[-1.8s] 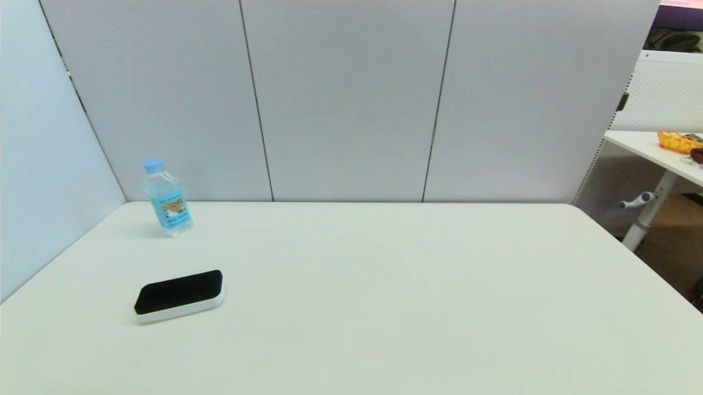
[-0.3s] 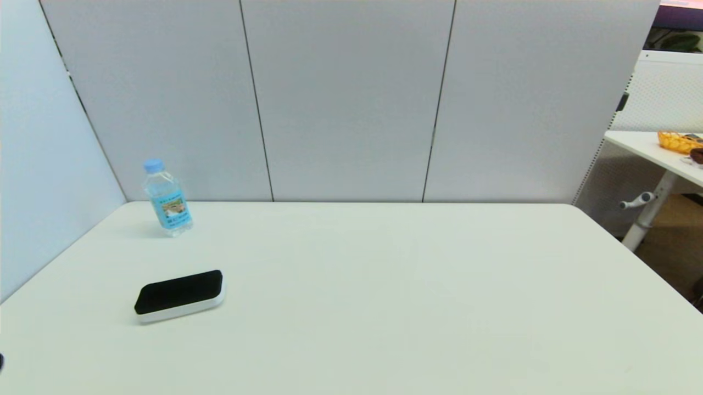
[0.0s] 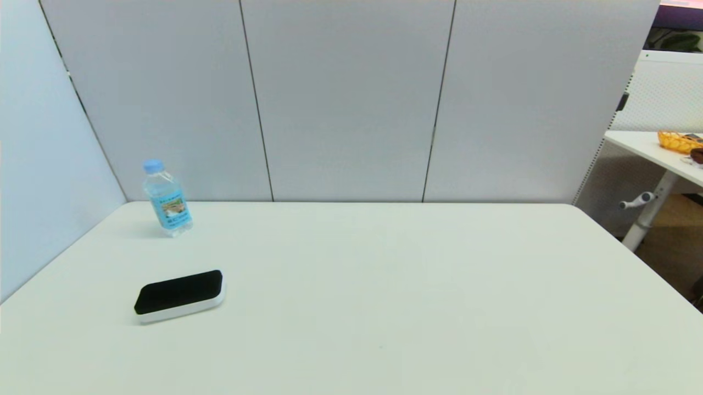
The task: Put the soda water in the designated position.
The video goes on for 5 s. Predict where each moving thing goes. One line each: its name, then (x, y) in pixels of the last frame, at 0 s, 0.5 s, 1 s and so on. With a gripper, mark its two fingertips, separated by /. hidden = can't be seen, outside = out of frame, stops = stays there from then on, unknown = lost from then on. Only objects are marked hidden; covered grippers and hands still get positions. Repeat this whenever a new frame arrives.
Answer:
clear water bottle with blue cap and label: (167, 200) (167, 200) (167, 200) (167, 200) (167, 200) (167, 200) (167, 200) (166, 199) (166, 199) (155, 178) (138, 154)
black two-finger gripper: outside outside (101, 103)/(55, 105) (143, 153)/(97, 153) (175, 190)/(132, 190) (189, 197)/(148, 196) (193, 196)/(153, 195) (188, 196)/(156, 195) (183, 195)/(158, 194) (174, 176)/(146, 175) (161, 152)/(127, 150)

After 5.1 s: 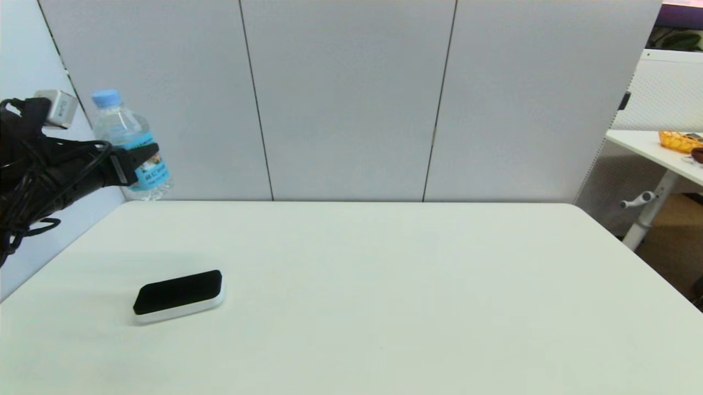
clear water bottle with blue cap and label: (133, 148) (161, 188) (170, 210) (177, 224) (182, 235) (182, 241) stops
black two-finger gripper: (158, 146)/(122, 144) (186, 186)/(148, 181) (193, 207)/(155, 203) (200, 221)/(162, 217) (205, 233)/(168, 229) (206, 238)/(168, 233) (206, 229)/(159, 225) (195, 195)/(148, 188) (146, 177)/(88, 172) (66, 264)/(6, 261) outside

